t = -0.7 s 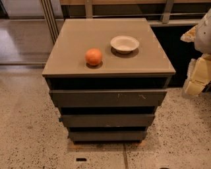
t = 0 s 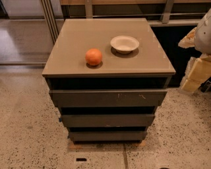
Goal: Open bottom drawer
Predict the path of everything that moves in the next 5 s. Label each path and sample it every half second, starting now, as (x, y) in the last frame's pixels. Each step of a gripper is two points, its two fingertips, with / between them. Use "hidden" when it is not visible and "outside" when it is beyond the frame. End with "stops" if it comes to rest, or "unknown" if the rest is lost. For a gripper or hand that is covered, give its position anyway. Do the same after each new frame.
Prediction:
robot gripper: (179, 45)/(181, 92) (163, 82)/(165, 107) (148, 119)/(149, 122) (147, 123)/(148, 125) (147, 127)/(148, 130) (145, 130)/(146, 132) (140, 126)/(141, 128) (139, 128)/(140, 130) (136, 135)/(137, 137) (132, 142)/(133, 144) (132, 145)/(132, 147)

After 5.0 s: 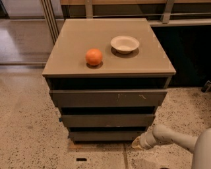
robot gripper: (132, 145)/(132, 147) (132, 140)/(132, 151) (131, 135)/(131, 153) (130, 129)/(130, 155) (129, 127)/(128, 154) (127, 126)/(126, 152) (125, 126)/(126, 152) (124, 127)/(125, 153) (124, 128)/(125, 155) (124, 130)/(125, 157) (125, 132)/(127, 159)

